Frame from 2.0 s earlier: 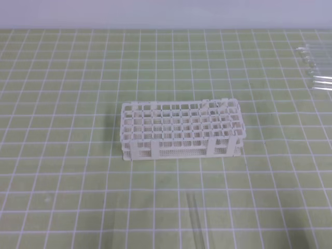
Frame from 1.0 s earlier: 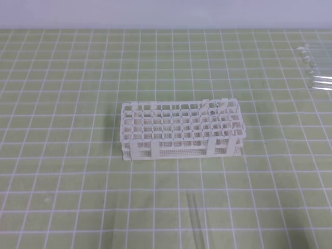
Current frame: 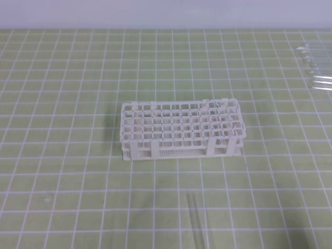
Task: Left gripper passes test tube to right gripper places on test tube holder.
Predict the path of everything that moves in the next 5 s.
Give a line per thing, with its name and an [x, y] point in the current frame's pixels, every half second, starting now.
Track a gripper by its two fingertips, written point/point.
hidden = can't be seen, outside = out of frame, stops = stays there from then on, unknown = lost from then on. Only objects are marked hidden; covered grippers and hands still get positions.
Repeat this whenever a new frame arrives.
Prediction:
clear glass test tube: [196, 226] [196, 226] [196, 226] [196, 226] [196, 226] hidden hidden hidden hidden [200, 209] [198, 215]
left gripper: outside outside [54, 218]/[77, 226] [174, 242]/[199, 240] [175, 239]/[201, 243] [185, 245]/[210, 247] [195, 246]/[205, 246] [195, 246]/[204, 246] [193, 229]/[201, 231] [184, 236]/[192, 246] [180, 238]/[183, 248]

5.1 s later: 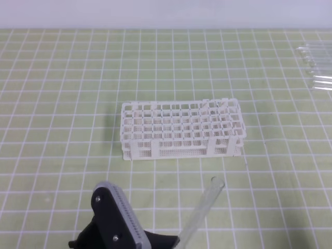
clear glass test tube: [198, 216] [196, 216] [196, 216] [205, 221] [237, 234] [249, 232] [251, 218] [259, 224] [264, 237] [264, 237] [285, 224]
left gripper: [179, 239]/[181, 248] [176, 239]/[179, 248] [176, 239]/[179, 248] [183, 240]/[186, 248] [212, 248]/[215, 248] [230, 247]/[234, 248] [238, 237]/[243, 248] [247, 242]/[252, 248] [251, 248]/[255, 248] [251, 248]/[255, 248] [268, 240]/[273, 248]
right gripper: outside outside outside outside outside [303, 153]/[292, 181] [296, 166]/[286, 202] [288, 179]/[278, 218] [285, 187]/[275, 227] [283, 196]/[273, 238] [281, 189]/[270, 227]

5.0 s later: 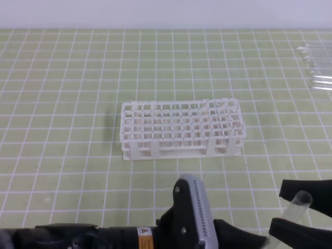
clear glass test tube: [285, 224] [288, 214] [292, 214] [293, 215] [290, 220] [290, 219] [293, 209] [300, 188] [305, 168] [310, 162] [315, 160]
left gripper: [268, 240]/[273, 248] [274, 233]/[280, 248] [280, 237]/[284, 248] [284, 240]/[286, 248] [280, 242]/[282, 248] [276, 240]/[279, 248] [259, 227]/[269, 248] [165, 210]/[178, 230] [45, 210]/[54, 219] [17, 213]/[26, 219] [13, 216]/[21, 222]
right gripper: [281, 189]/[270, 227] [285, 178]/[273, 214] [286, 177]/[275, 206] [286, 178]/[277, 200] [284, 186]/[277, 201] [284, 185]/[278, 200] [290, 174]/[283, 188] [300, 153]/[290, 167] [311, 131]/[299, 146] [316, 124]/[304, 139] [320, 121]/[307, 136]

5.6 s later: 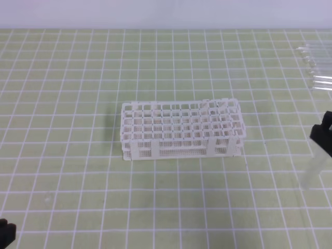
clear glass test tube: [321, 157] [322, 80] [252, 82] [169, 89] [132, 101] [124, 111] [124, 118] [125, 126] stops
right gripper: [324, 118]/[312, 132] outside [213, 38]/[200, 47] [168, 50]/[157, 58] [124, 67]/[114, 75] [113, 79]/[104, 87] [114, 89]/[106, 96] [119, 88]/[102, 103] [149, 50]/[129, 67] outside outside

